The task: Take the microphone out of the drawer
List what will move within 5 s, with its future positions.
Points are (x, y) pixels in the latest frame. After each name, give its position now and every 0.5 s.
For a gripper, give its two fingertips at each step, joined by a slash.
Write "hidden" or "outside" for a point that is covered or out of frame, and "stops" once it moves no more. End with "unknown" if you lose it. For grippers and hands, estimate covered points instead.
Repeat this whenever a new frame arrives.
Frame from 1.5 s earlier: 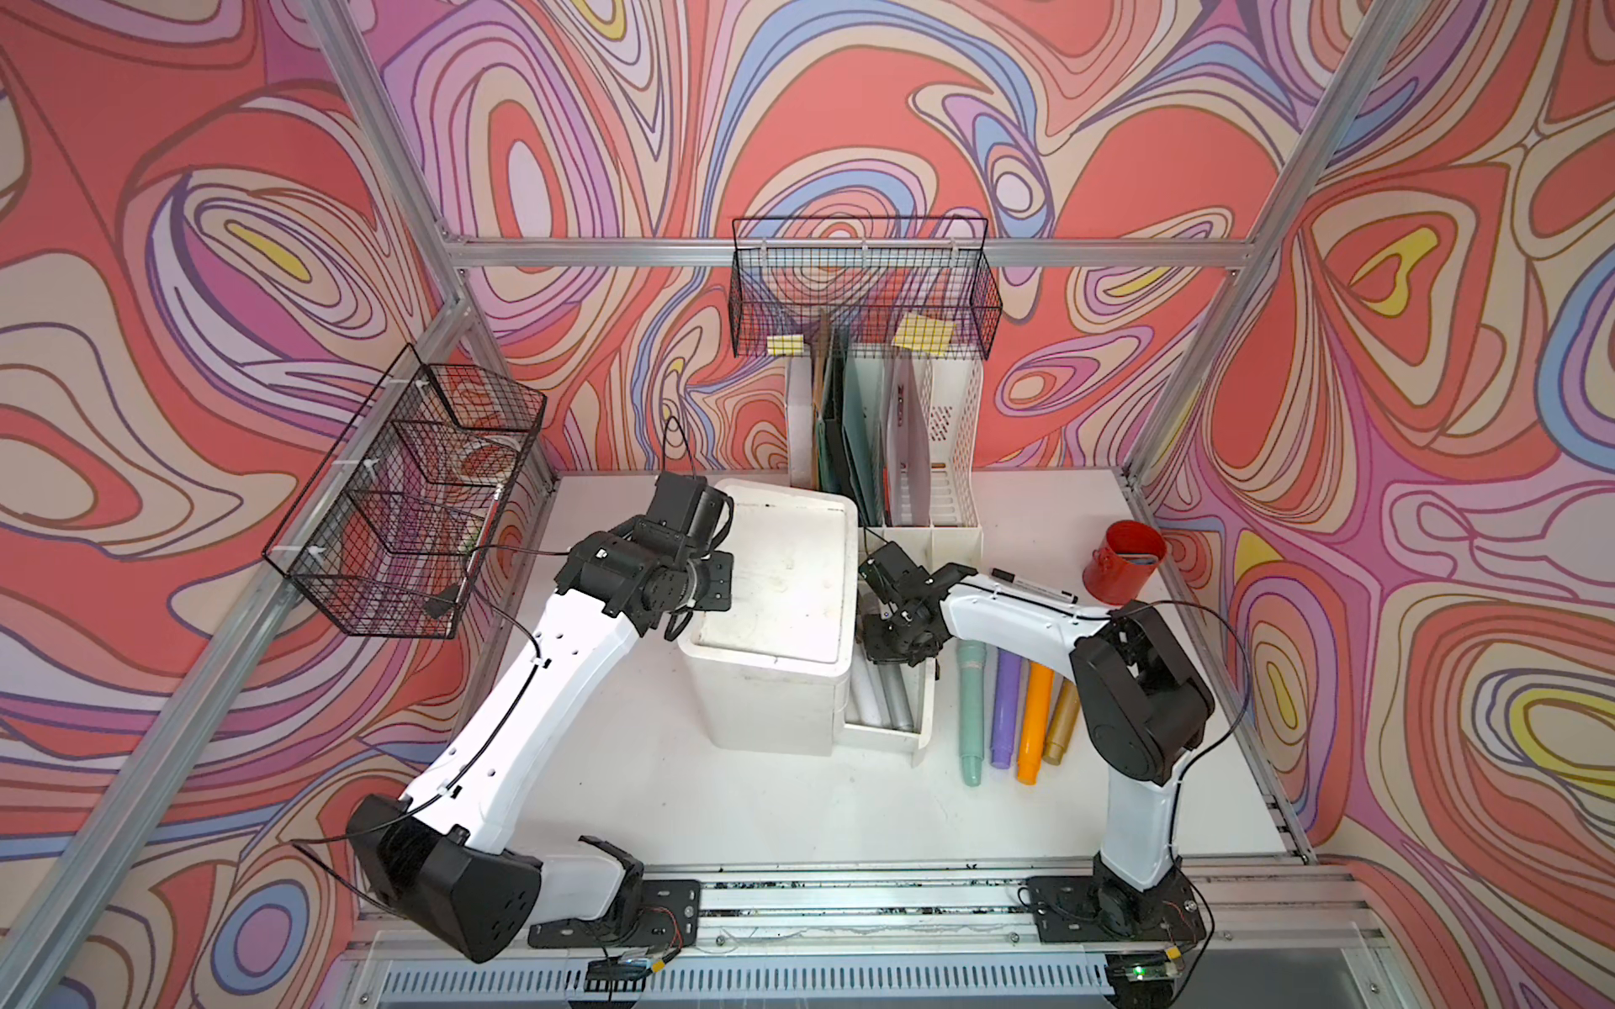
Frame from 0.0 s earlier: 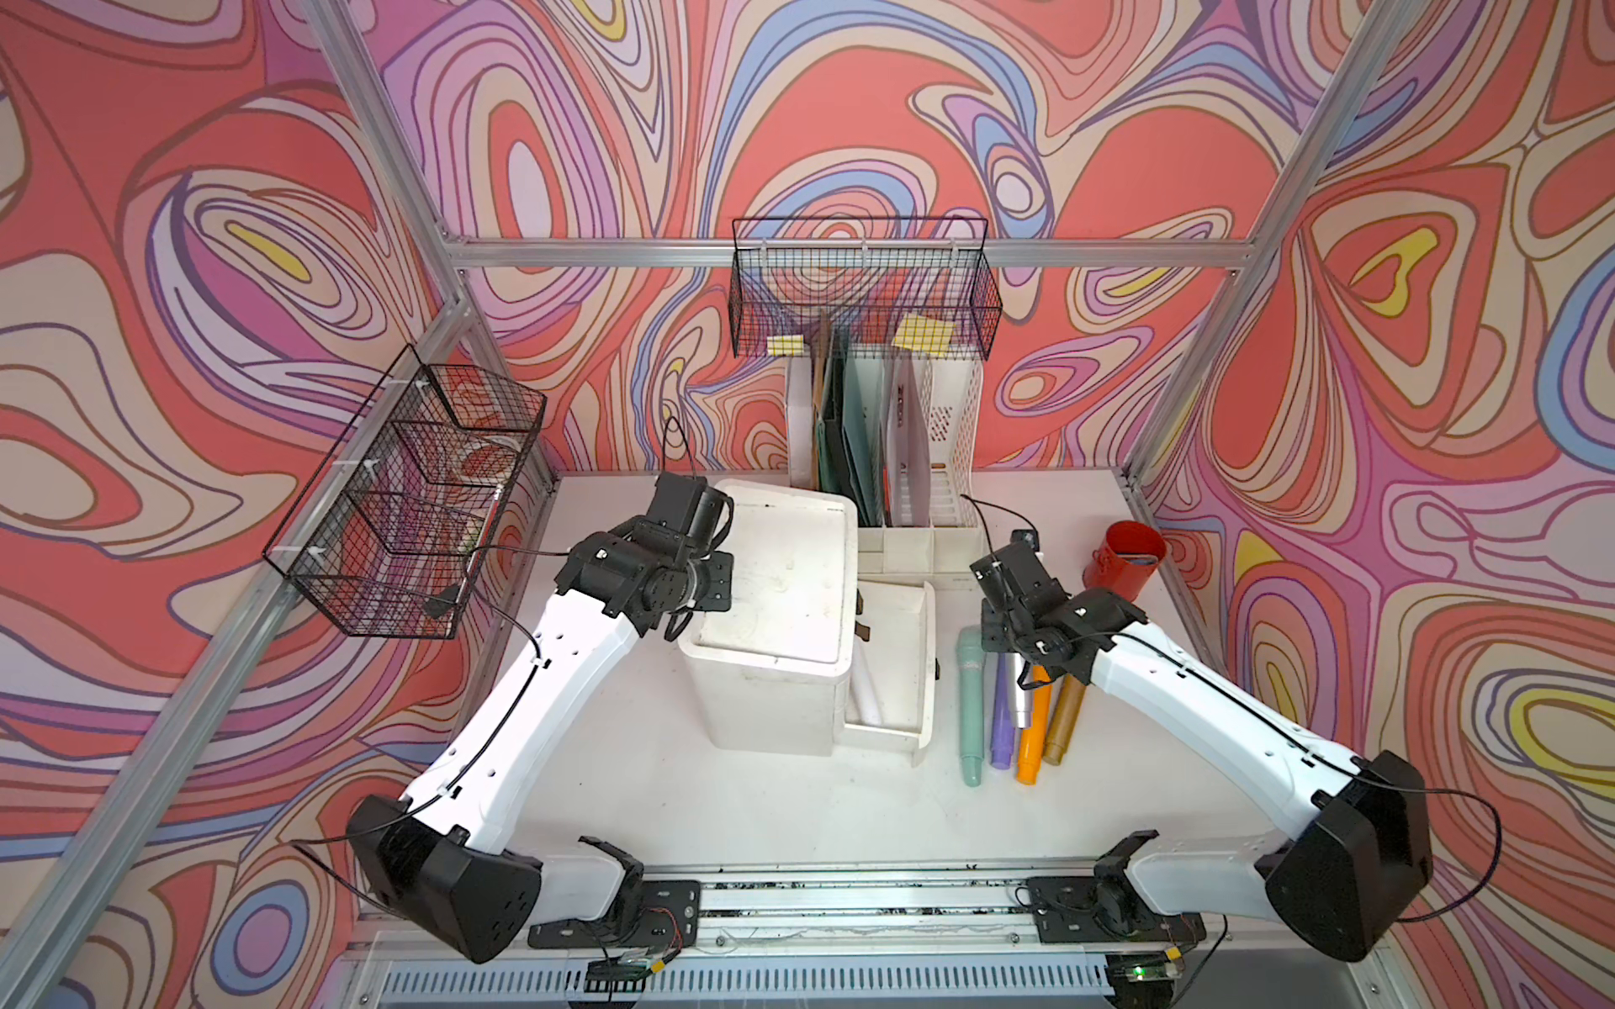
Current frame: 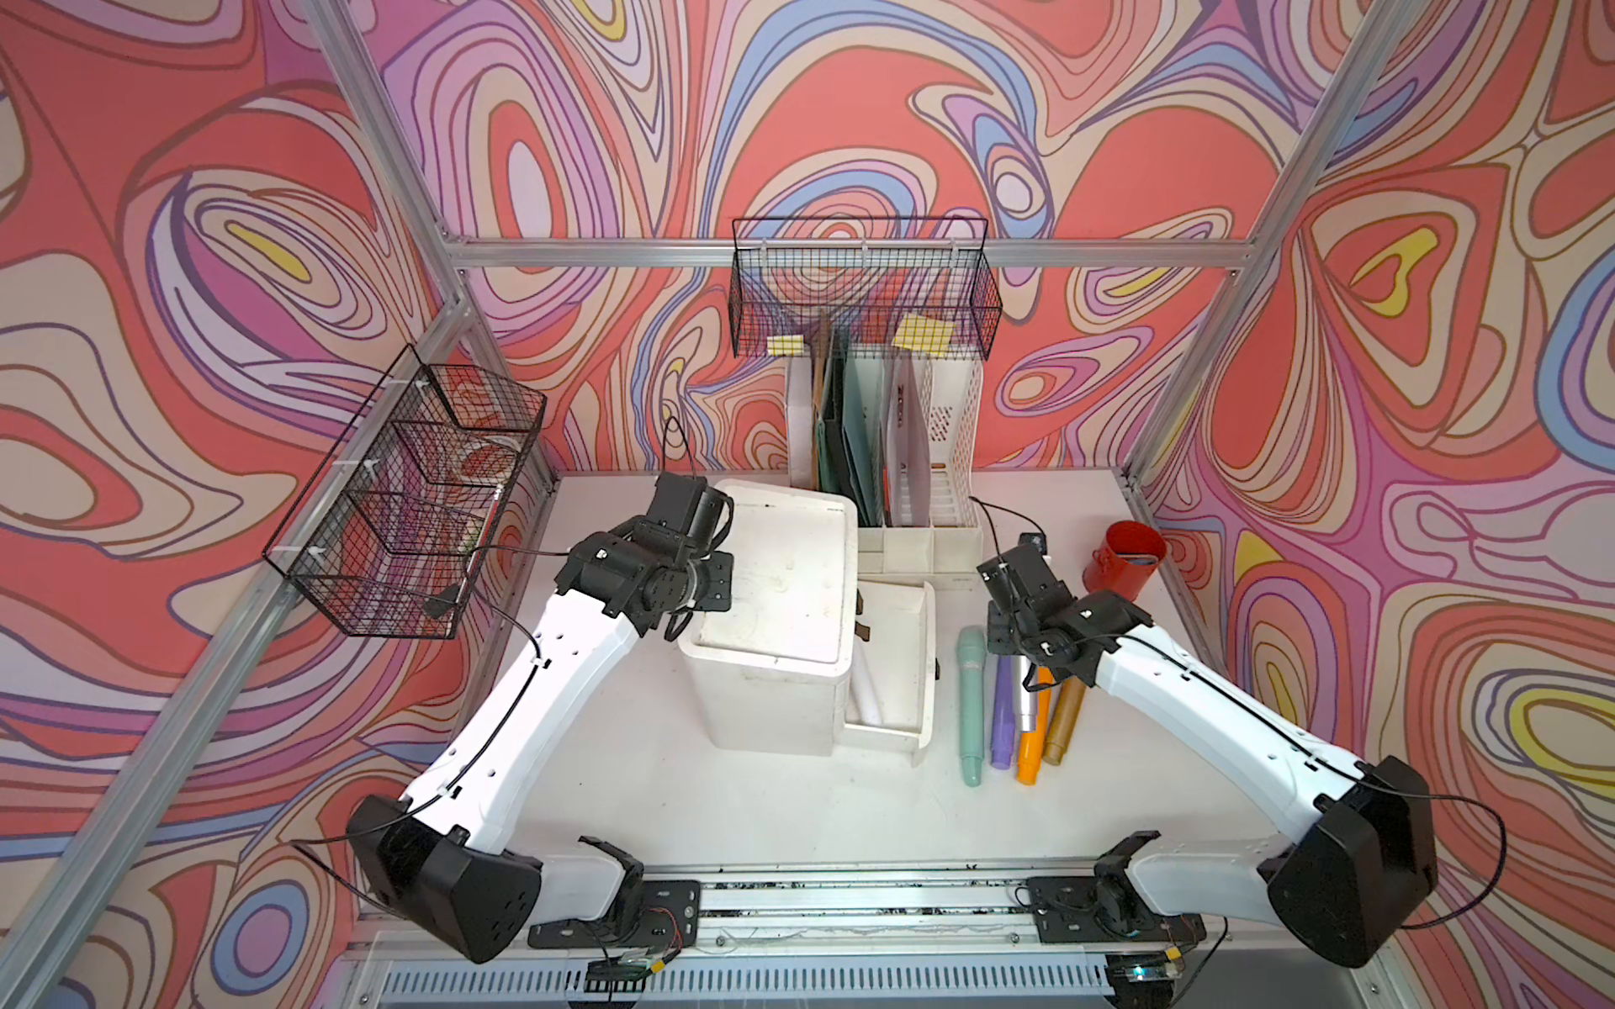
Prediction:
silver microphone: (1025, 668) (1051, 681) (1077, 694) (1097, 704) stops
right gripper: (1012, 658)/(1035, 658) (1041, 667)/(1064, 672) (1070, 676)/(1094, 685) (1092, 684)/(1117, 696) (1088, 680)/(1114, 694) (1079, 651)/(1104, 672) (998, 632)/(1013, 650) (906, 641)/(913, 653) (860, 644)/(871, 656) (854, 651)/(873, 660) (854, 657)/(882, 657)

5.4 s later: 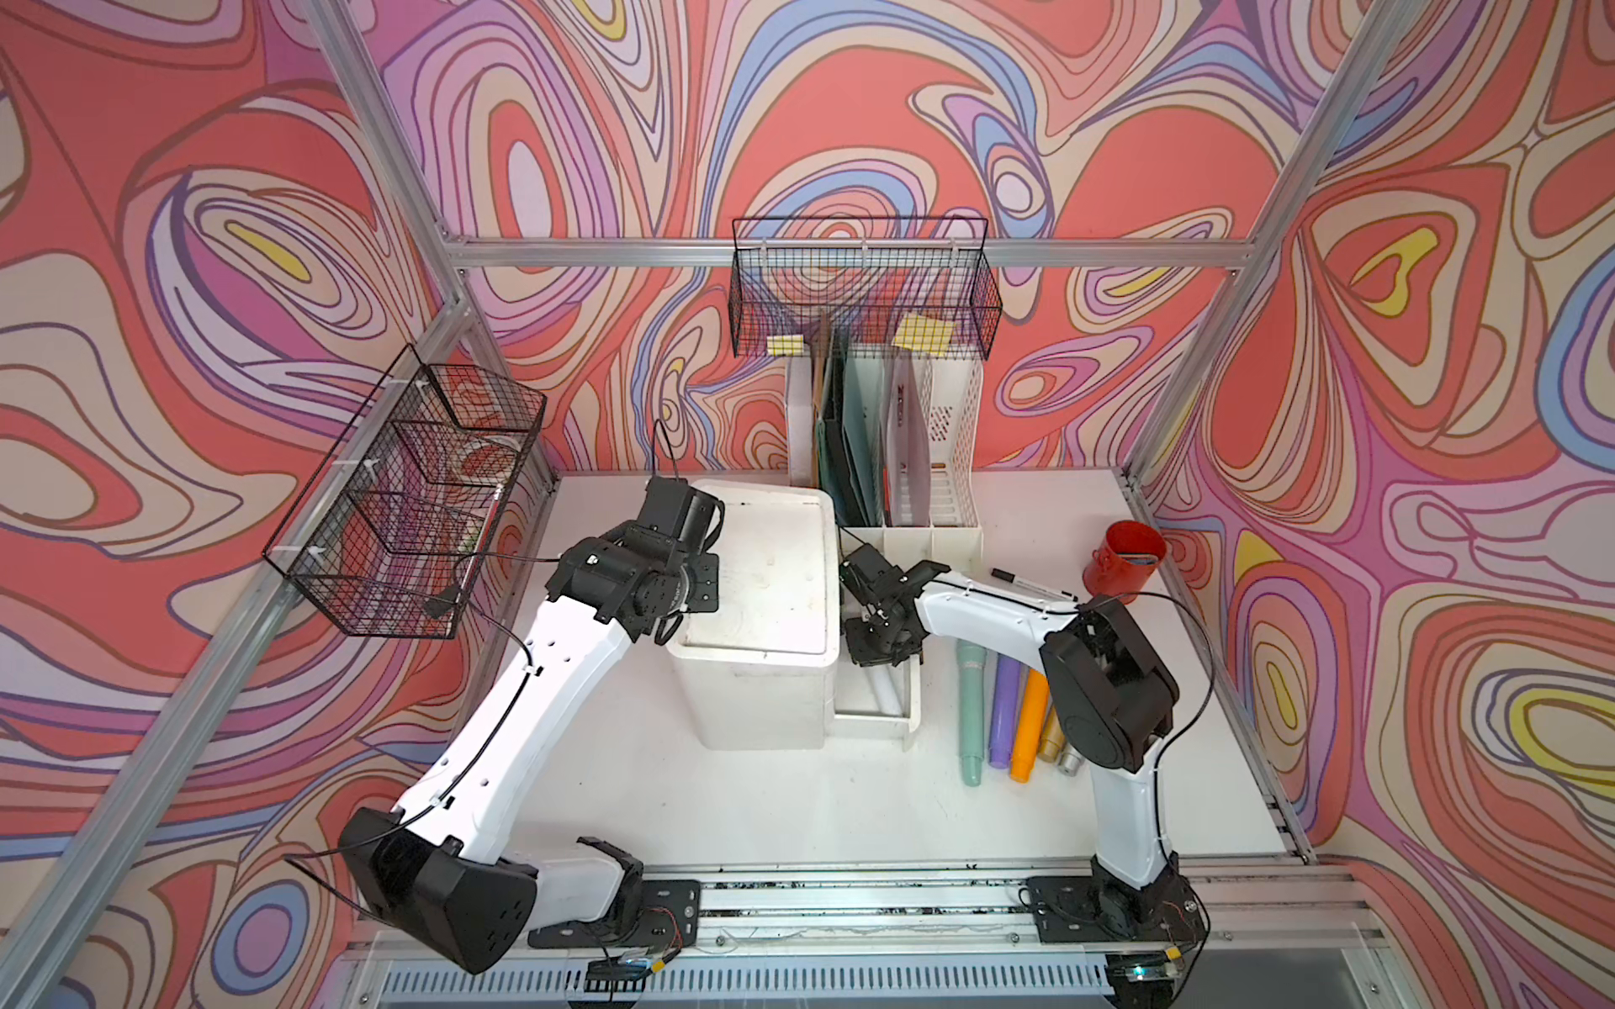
white microphone: (871, 656) (869, 656) (863, 650) (873, 626) (903, 642) (937, 675) (943, 691) (941, 697) (940, 696) (942, 681) (941, 668)
right gripper: (855, 658)/(886, 656) (855, 658)/(884, 656) (850, 642)/(874, 645) (859, 615)/(882, 624) (889, 632)/(912, 641) (924, 665)/(947, 673) (928, 683)/(954, 688) (926, 689)/(954, 694) (926, 684)/(954, 689) (928, 671)/(955, 676) (927, 660)/(955, 665)

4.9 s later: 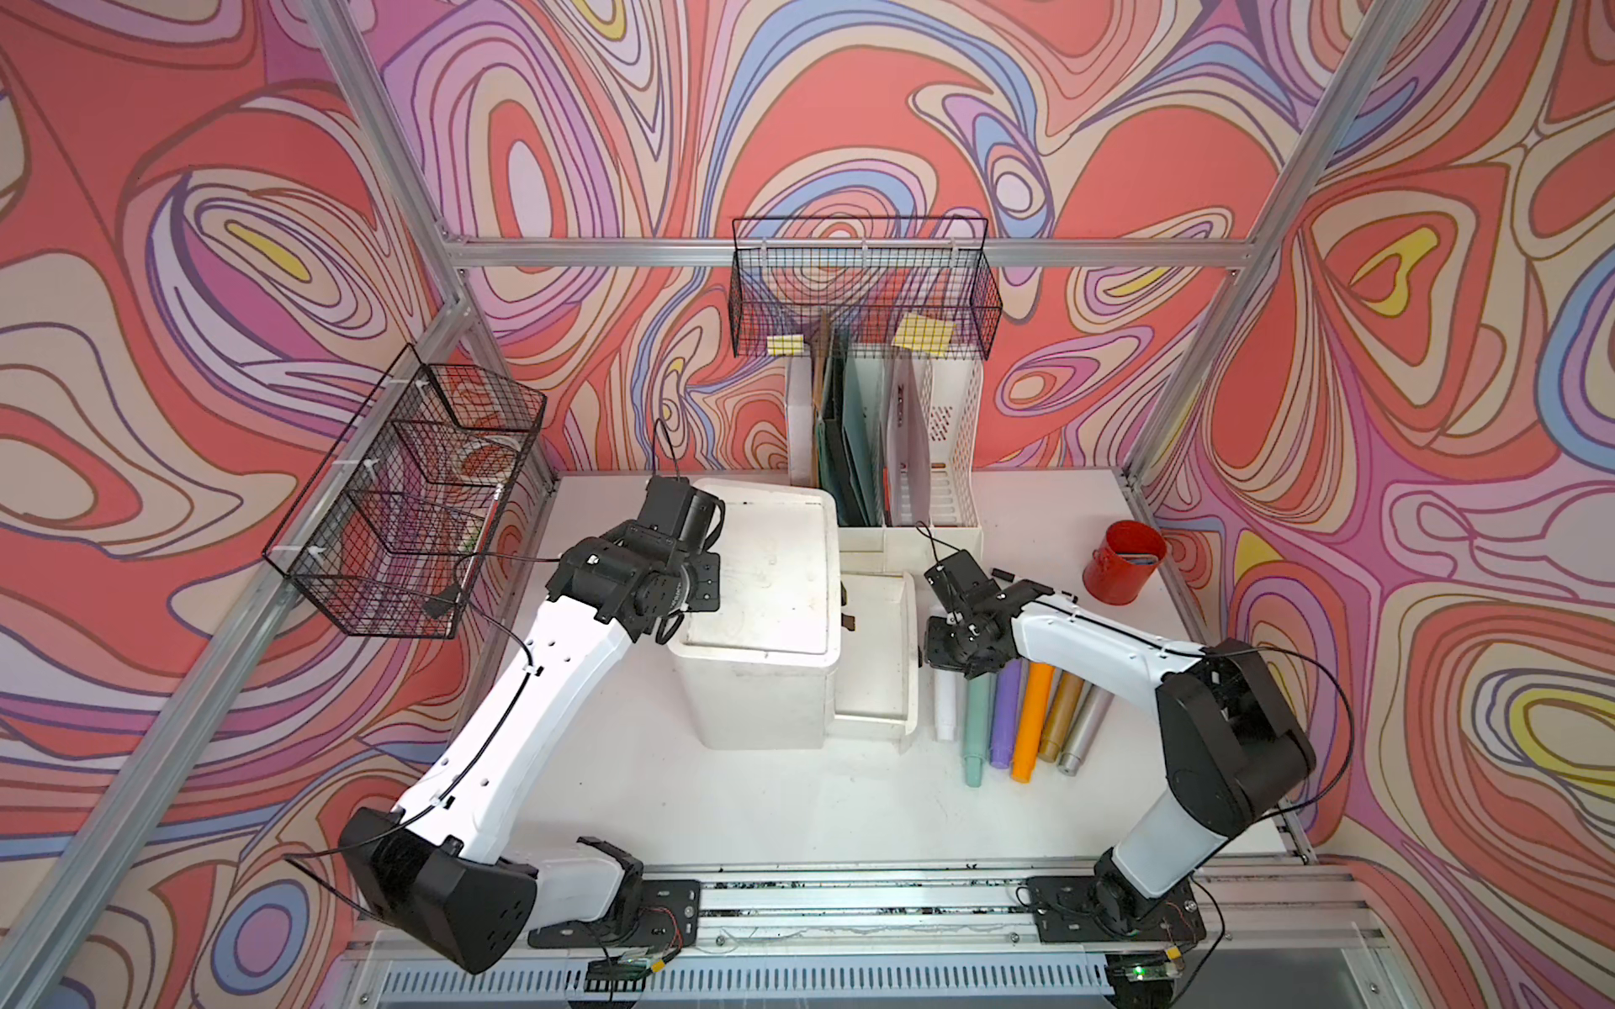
white drawer: (863, 656) (863, 656) (863, 656) (844, 653) (810, 653) (782, 653) stops
left gripper: (717, 557)/(714, 608) (719, 557)/(716, 608) (719, 557)/(717, 608) (719, 557)/(717, 608) (719, 557)/(717, 608) (719, 557)/(717, 608) (716, 558)/(714, 608) (672, 580)/(678, 626) (629, 601)/(641, 645) (651, 607)/(656, 649) (669, 610)/(669, 651)
right gripper: (929, 661)/(956, 666) (922, 656)/(949, 664) (923, 649)/(942, 656) (900, 637)/(908, 649) (868, 638)/(876, 648) (845, 638)/(853, 648) (870, 631)/(877, 645) (942, 637)/(949, 658) (1014, 643)/(1020, 670) (1015, 618)/(1016, 645) (1012, 600)/(1009, 626)

